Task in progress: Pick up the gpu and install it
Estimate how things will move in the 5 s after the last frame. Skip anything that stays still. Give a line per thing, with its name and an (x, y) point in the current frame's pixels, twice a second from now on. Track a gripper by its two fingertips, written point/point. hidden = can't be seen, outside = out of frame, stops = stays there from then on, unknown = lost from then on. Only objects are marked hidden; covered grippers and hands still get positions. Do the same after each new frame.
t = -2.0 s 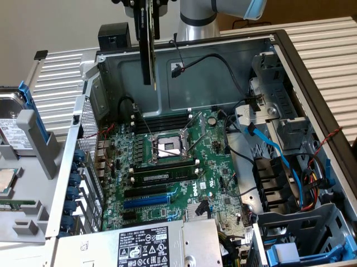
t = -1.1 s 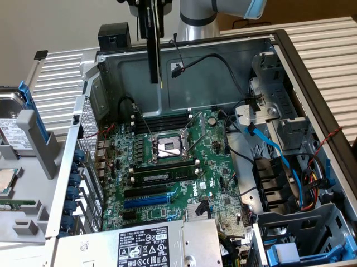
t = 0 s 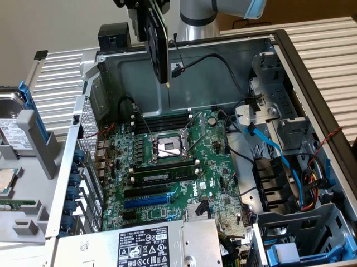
graphics card with black fan: (154, 38) (153, 38) (152, 38) (152, 37) (151, 37) (150, 36) (149, 35) (149, 35) (148, 34) stops
black two-finger gripper: (142, 41)/(160, 37) (142, 42)/(158, 37) (141, 43)/(156, 37) (141, 43)/(155, 38) (139, 41)/(153, 35) (135, 34)/(150, 29) (133, 30)/(147, 26) (131, 28)/(145, 23) (131, 28)/(144, 23) (131, 29)/(142, 23) (131, 30)/(141, 24)

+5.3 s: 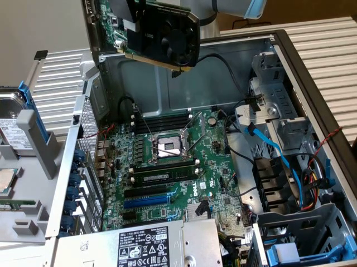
graphics card with black fan: (144, 33) (144, 33) (142, 33) (141, 33) (140, 33) (140, 34) (141, 35) (143, 37) (146, 39) (149, 47) (151, 55)
black two-finger gripper: (131, 31)/(140, 24) (131, 31)/(139, 25) (133, 33)/(139, 26) (134, 34)/(139, 27) (136, 35)/(139, 28) (138, 35)/(139, 29) (140, 37)/(141, 30) (143, 39)/(144, 32) (147, 41)/(147, 34) (150, 50)/(150, 43) (152, 58)/(153, 51)

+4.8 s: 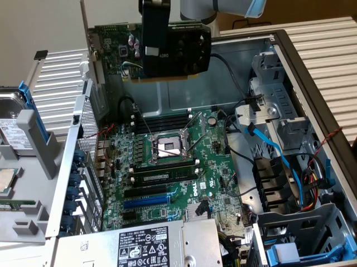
graphics card with black fan: (151, 52) (151, 58) (152, 64) (152, 72) (153, 79) (154, 87) (154, 94) (155, 102) (156, 106) (156, 109) (153, 113)
black two-finger gripper: (152, 55)/(152, 48) (153, 62)/(153, 55) (154, 69)/(154, 62) (155, 77)/(155, 70) (155, 85)/(156, 78) (156, 93)/(156, 86) (157, 102)/(157, 93) (158, 110)/(158, 101) (158, 114)/(158, 106) (158, 116)/(158, 108) (155, 121)/(155, 113)

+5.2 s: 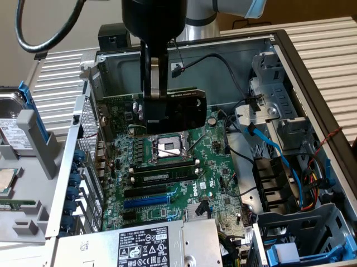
graphics card with black fan: (152, 115) (149, 122) (147, 130) (147, 138) (148, 145) (149, 151) (147, 156) (144, 160) (142, 163) (139, 165) (137, 168)
black two-finger gripper: (154, 122)/(154, 115) (152, 131)/(152, 123) (150, 139)/(150, 131) (150, 147)/(149, 139) (151, 154)/(150, 146) (151, 160)/(150, 151) (149, 165)/(149, 157) (147, 169)/(146, 161) (144, 172)/(144, 164) (141, 174)/(140, 167) (138, 177)/(137, 169)

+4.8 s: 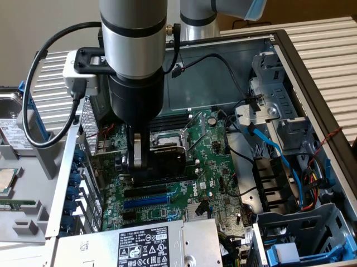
graphics card with black fan: (138, 167) (136, 169) (136, 174) (136, 177) (137, 179) (137, 181) (137, 182) (137, 183) (137, 184) stops
black two-finger gripper: (139, 176)/(138, 168) (136, 178)/(135, 170) (136, 183)/(135, 175) (137, 187)/(136, 179) (137, 189)/(137, 181) (138, 190)/(137, 183) (138, 191)/(137, 183) (138, 193)/(137, 185) (138, 194)/(137, 186) stops

